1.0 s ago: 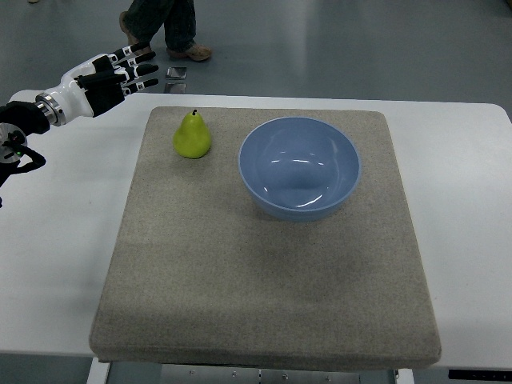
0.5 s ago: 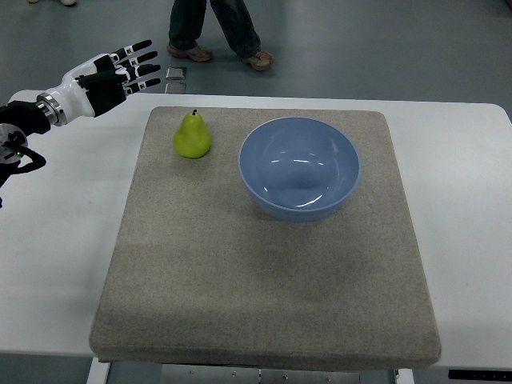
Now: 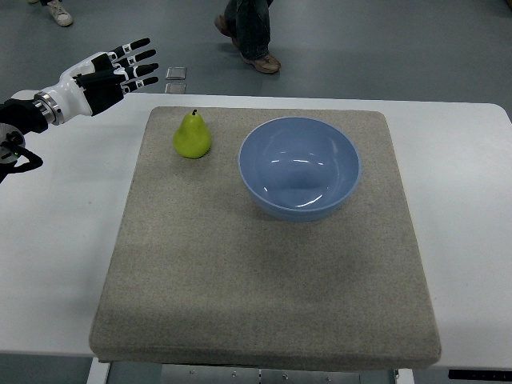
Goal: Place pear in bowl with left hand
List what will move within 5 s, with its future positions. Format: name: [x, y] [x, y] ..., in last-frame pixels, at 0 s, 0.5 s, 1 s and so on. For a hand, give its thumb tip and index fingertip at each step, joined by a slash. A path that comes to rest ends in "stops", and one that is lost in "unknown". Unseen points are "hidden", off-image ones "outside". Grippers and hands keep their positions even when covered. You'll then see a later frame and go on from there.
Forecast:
green pear: [192, 137] [192, 137] [192, 137] [192, 137] [193, 137] [193, 137] [192, 133] [192, 112] [219, 96] [265, 125] [286, 141]
black and white robot hand: [158, 66]/[150, 40] [159, 109]/[160, 64] [159, 139]/[179, 86] [170, 154]/[198, 105] [178, 156]/[202, 112] [185, 157]/[207, 120] [189, 155]/[210, 122] [187, 137]/[212, 100] [211, 125]/[244, 83] [252, 153]/[293, 114] [273, 167]/[313, 132]

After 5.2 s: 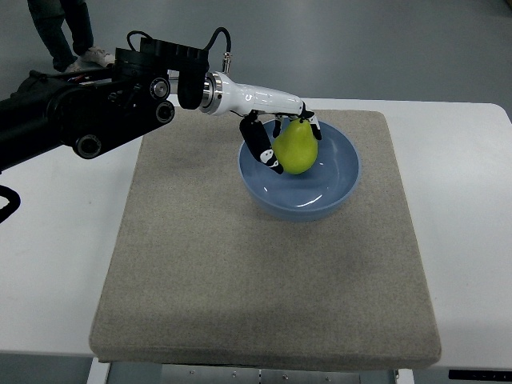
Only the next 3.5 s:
green pear: [295, 148] [293, 164] [293, 186] [292, 178] stops
black and white robot hand: [282, 172]/[321, 139] [279, 186]/[318, 155] [278, 186]/[329, 143] [298, 136]/[336, 73] [247, 57]/[254, 11] [184, 30]/[182, 3] [168, 34]/[169, 17] [161, 40]/[167, 33]

